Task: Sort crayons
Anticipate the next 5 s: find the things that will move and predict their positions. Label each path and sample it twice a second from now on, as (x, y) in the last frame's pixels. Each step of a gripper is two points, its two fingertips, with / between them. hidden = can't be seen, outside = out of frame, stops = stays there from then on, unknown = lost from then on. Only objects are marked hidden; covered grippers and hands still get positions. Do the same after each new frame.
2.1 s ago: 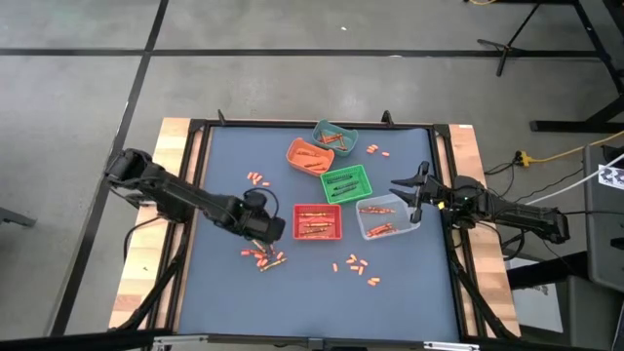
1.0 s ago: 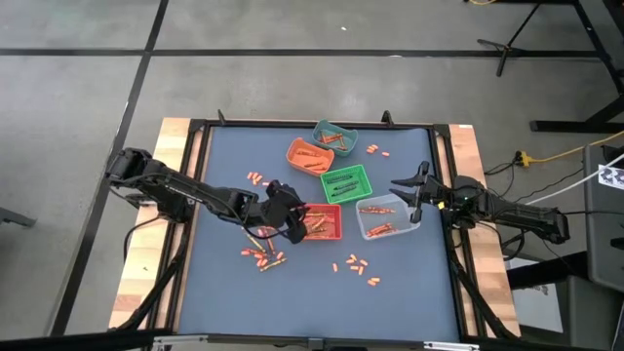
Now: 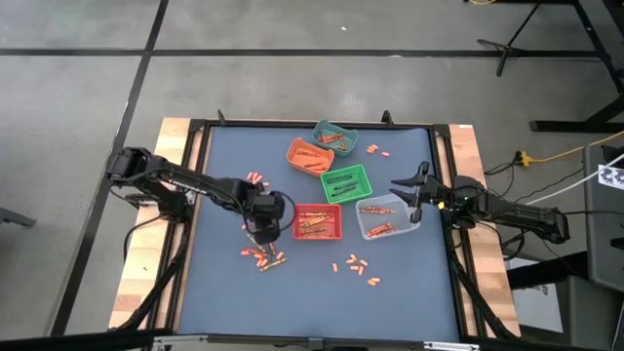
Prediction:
robot's left gripper: (271, 216)/(272, 220) (256, 220)/(257, 224) (256, 221)/(257, 225) (265, 224)/(266, 228) (262, 224)/(263, 229) (263, 226)/(264, 230) (268, 221)/(268, 221) (292, 176)/(292, 176) (305, 137)/(305, 138) (303, 134)/(303, 134) (301, 132)/(304, 136)

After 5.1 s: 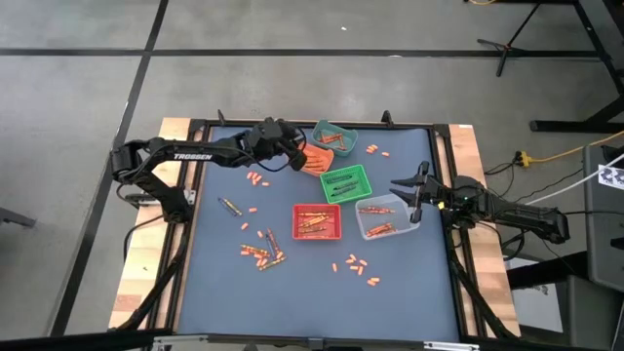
robot's left gripper: (301, 135)/(304, 138) (290, 193)/(293, 196) (284, 230)/(287, 232) (278, 244)/(282, 245) (276, 247)/(280, 248) (276, 244)/(280, 244) (274, 245)/(278, 245) (274, 243)/(278, 243) (276, 239)/(277, 239) (280, 217)/(281, 217) (299, 174)/(300, 175)

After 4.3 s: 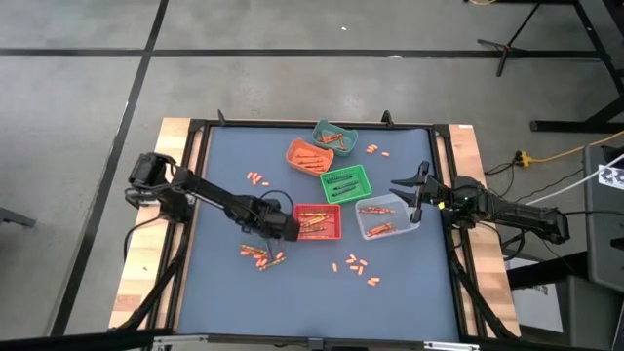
robot's left gripper: (279, 231)/(279, 231) (287, 191)/(288, 191) (310, 152)/(310, 152) (304, 143)/(307, 145) (304, 143)/(307, 146) (279, 159)/(282, 160) (247, 205)/(250, 205) (235, 210)/(239, 210) stops

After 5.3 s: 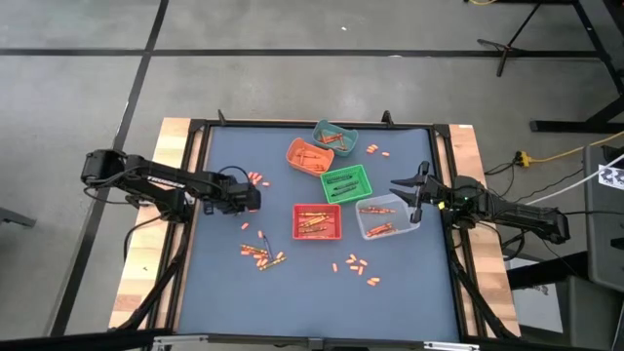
yellow crayon: hidden hidden (300, 185) (305, 212) (309, 221) stops
robot's left gripper: (241, 208)/(241, 208) (266, 199)/(267, 199) (300, 192)/(300, 193) (305, 220)/(305, 220) (306, 223)/(307, 226) (306, 216)/(308, 221) (307, 192)/(310, 197) (275, 164)/(278, 166) (243, 209)/(249, 207) (229, 213)/(235, 211) (228, 212)/(234, 210)

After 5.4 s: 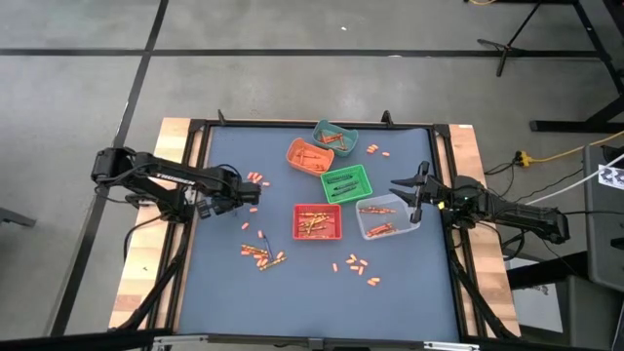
blue crayon: hidden hidden hidden hidden hidden hidden (320, 169) (343, 177) (345, 183) (344, 189) (343, 189)
robot's left gripper: (227, 208)/(233, 205) (229, 210)/(234, 209) (233, 210)/(236, 209) (234, 206)/(235, 206) (249, 197)/(250, 196) (286, 184)/(286, 184) (318, 172)/(318, 173) (342, 177)/(342, 178) (340, 177)/(343, 182) (339, 178)/(343, 183) (328, 179)/(332, 184)

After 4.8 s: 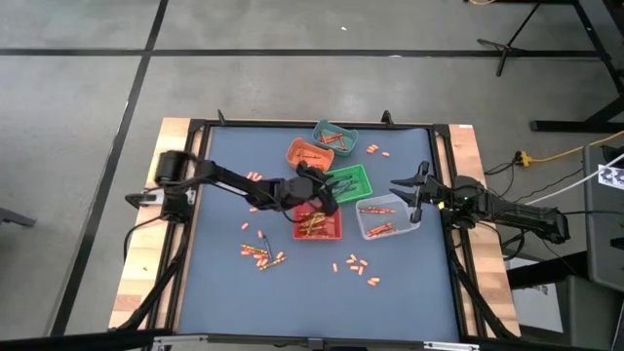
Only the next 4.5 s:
robot's left gripper: (336, 176)/(340, 182) (309, 206)/(313, 211) (285, 259)/(287, 264) (280, 263)/(282, 269) (280, 264)/(282, 270) (280, 262)/(282, 268) (275, 257)/(277, 264) (275, 258)/(277, 263) (277, 262)/(277, 262) (303, 258)/(303, 259)

